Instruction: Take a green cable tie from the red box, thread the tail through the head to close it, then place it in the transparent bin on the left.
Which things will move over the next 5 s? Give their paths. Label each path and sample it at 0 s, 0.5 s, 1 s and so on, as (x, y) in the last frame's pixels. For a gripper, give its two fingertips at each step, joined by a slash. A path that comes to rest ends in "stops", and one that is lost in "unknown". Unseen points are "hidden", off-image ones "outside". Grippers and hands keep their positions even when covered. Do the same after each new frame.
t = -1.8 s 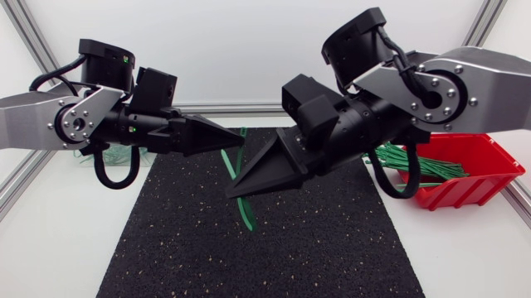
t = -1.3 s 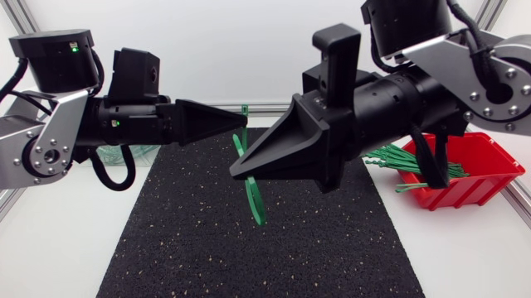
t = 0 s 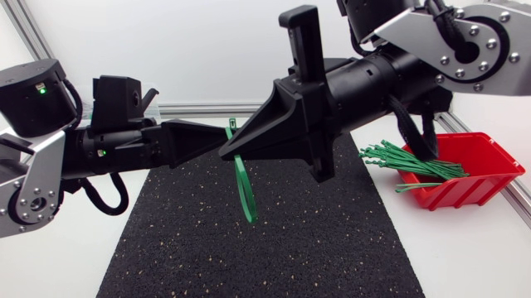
green cable tie: (241, 171) (237, 166) (232, 161) (232, 167) (228, 171) (229, 165) (236, 157) stops
robot's left gripper: (237, 136)/(237, 136) (233, 133)/(233, 133) (228, 124)/(228, 124) (228, 132)/(228, 132) (228, 135)/(228, 135) (229, 133)/(229, 133) (235, 103)/(235, 103) (229, 100)/(229, 100) (232, 102)/(232, 102) (232, 101)/(232, 101) (235, 108)/(235, 108)
robot's right gripper: (215, 155)/(215, 155) (220, 144)/(220, 144) (214, 150)/(214, 150) (211, 153)/(211, 153) (202, 145)/(202, 145) (198, 144)/(198, 144) (201, 136)/(201, 136) (197, 126)/(197, 126) (196, 112)/(196, 112) (188, 117)/(188, 117) (194, 119)/(194, 119)

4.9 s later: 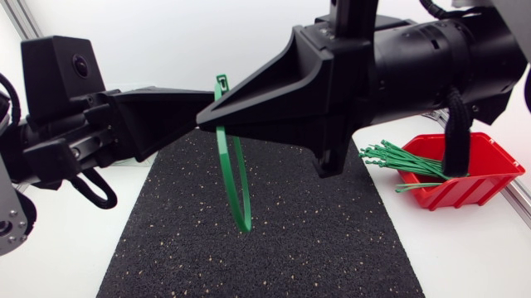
green cable tie: (232, 155) (234, 156) (236, 156) (236, 156) (236, 152) (233, 152) (228, 147) (225, 145) stops
robot's left gripper: (233, 102)/(233, 102) (239, 117)/(239, 117) (235, 114)/(235, 114) (235, 114)/(235, 114) (232, 111)/(232, 111) (231, 111)/(231, 111) stops
robot's right gripper: (192, 121)/(192, 121) (198, 121)/(198, 121) (207, 124)/(207, 124) (208, 121)/(208, 121) (212, 115)/(212, 115) (211, 125)/(211, 125) (198, 108)/(198, 108) (201, 98)/(201, 98) (209, 60)/(221, 97) (224, 95)/(232, 116) (208, 82)/(218, 105)

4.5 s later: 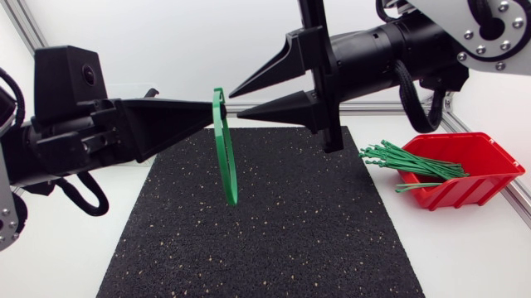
green cable tie: (225, 145) (224, 144) (224, 144) (223, 147) (224, 143) (224, 140) (207, 126) (162, 94) (117, 62) (100, 67) (122, 113)
robot's left gripper: (227, 111)/(227, 111) (227, 110)/(227, 110) (227, 111)/(227, 111) (227, 113)/(227, 113) (227, 112)/(227, 112) (226, 112)/(226, 112) (228, 117)/(228, 117) (214, 113)/(214, 113) (109, 53)/(109, 53) (91, 59)/(91, 59) (72, 69)/(107, 79)
robot's right gripper: (224, 95)/(232, 116) (208, 82)/(218, 105) (207, 86)/(213, 101) (209, 90)/(210, 92) (209, 90)/(209, 90) (212, 106)/(212, 106) (217, 88)/(233, 117) (262, 112)/(297, 129) (322, 92)/(359, 101) (366, 69)/(409, 77) (380, 80)/(426, 87)

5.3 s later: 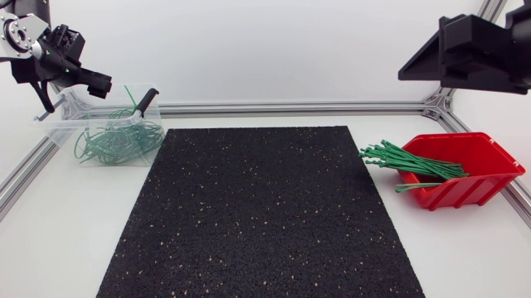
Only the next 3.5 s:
robot's left gripper: (70, 79)/(108, 90) (60, 68)/(100, 77) (4, 4)/(63, 15) outside/(41, 58) outside/(51, 104) (8, 142)/(68, 144) (52, 180)/(101, 181) unknown
robot's right gripper: (391, 77)/(438, 85) (408, 64)/(457, 71) (464, 55)/(521, 59) (486, 90)/outside (477, 140)/outside (456, 157)/(515, 156) (427, 173)/(478, 171) unknown

